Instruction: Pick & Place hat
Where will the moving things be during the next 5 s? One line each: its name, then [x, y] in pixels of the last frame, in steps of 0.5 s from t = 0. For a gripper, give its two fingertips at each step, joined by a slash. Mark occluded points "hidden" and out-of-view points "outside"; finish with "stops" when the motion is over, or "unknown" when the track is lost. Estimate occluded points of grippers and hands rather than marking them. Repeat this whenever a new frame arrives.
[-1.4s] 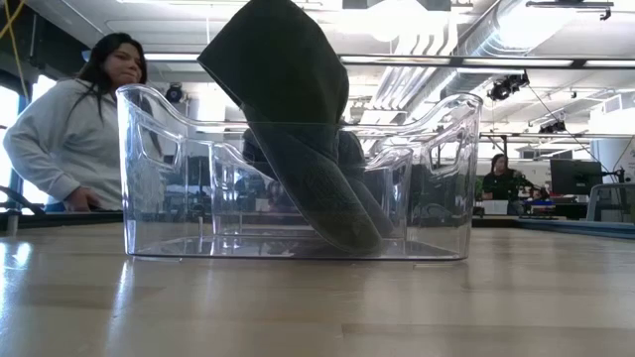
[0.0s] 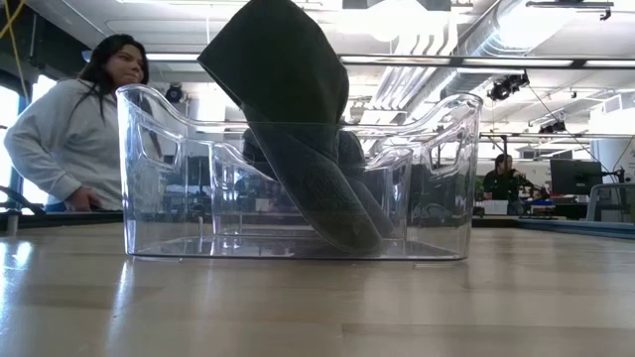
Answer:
dark green baseball cap: hidden hidden hidden hidden hidden hidden [526, 3] [479, 7] [401, 14] [383, 36] [358, 42]

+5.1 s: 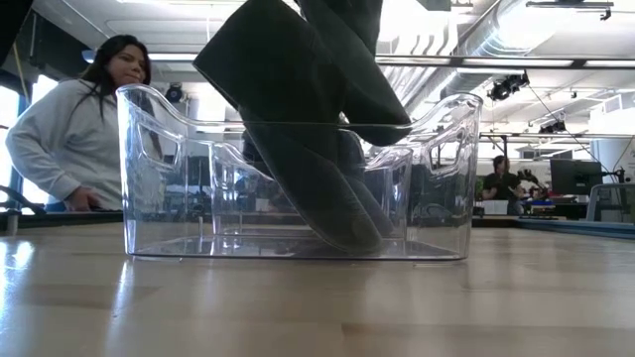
dark green baseball cap: [352, 42] [364, 71] [359, 76] [359, 79] [366, 86] [363, 112] [363, 113] [366, 114] [369, 109] [368, 110] [368, 117]
robot's left gripper: outside [400, 1]/[400, 1] [374, 16]/[374, 16] [384, 6]/[384, 6] [397, 5]/[397, 4] [387, 4]/outside outside outside outside outside outside

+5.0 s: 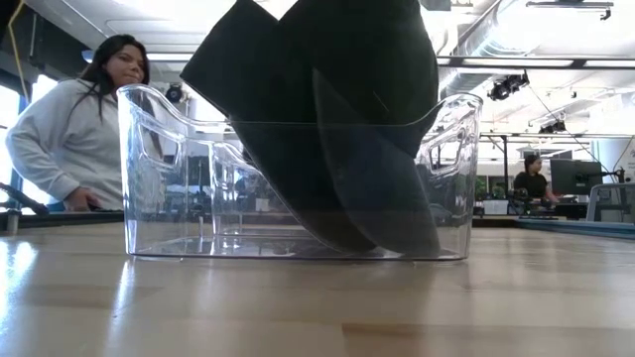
robot's left gripper: outside outside outside outside outside [325, 12]/outside outside outside outside outside [303, 19]/[354, 5]

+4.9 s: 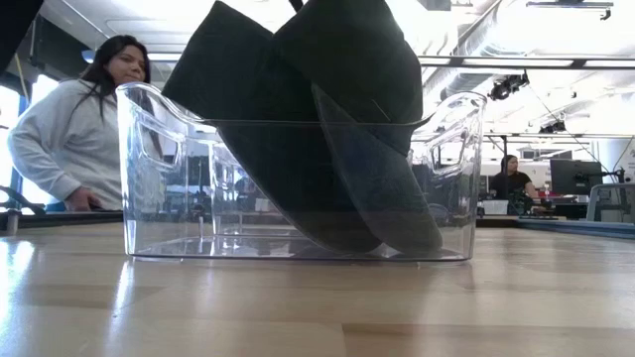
dark green baseball cap: [275, 128] [275, 128] [275, 128] [269, 128] [259, 129] [255, 129] [255, 129] [256, 130] [257, 131] [257, 129] [252, 131]
dark green baseball cap: [362, 122] [365, 121] [374, 120] [360, 120] [331, 121] [319, 121] [319, 121] [317, 122] [314, 123] [316, 123] [308, 123]
robot's left gripper: [311, 4]/outside [311, 28]/[362, 15] [331, 32]/[339, 29] outside outside outside outside [185, 43]/[185, 43] outside outside [194, 15]/[194, 15]
robot's right gripper: outside outside outside outside outside outside outside [319, 51]/[319, 52] [291, 52]/[291, 53] outside [304, 33]/[304, 34]

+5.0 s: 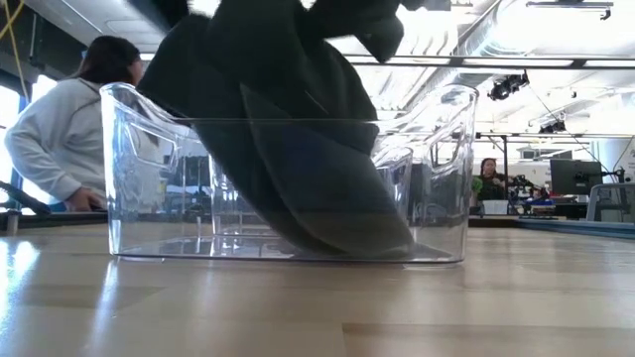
dark green baseball cap: [252, 131] [254, 125] [254, 123] [260, 121] [259, 121] [254, 123] stops
dark green baseball cap: [308, 123] [305, 121] [305, 120] [315, 116] [316, 116] [310, 119] [310, 119] [311, 118] [317, 111] [308, 93] [303, 79]
robot's left gripper: [194, 15]/[194, 15] outside [216, 29]/[216, 29] outside [249, 23]/[249, 23] [280, 15]/[280, 15] outside outside outside outside outside
robot's right gripper: [304, 33]/[304, 34] outside [356, 72]/[356, 72] [319, 57]/[319, 58] [362, 18]/[362, 19] [308, 55]/[308, 55] outside [322, 23]/[297, 46] [343, 8]/[323, 23] outside outside

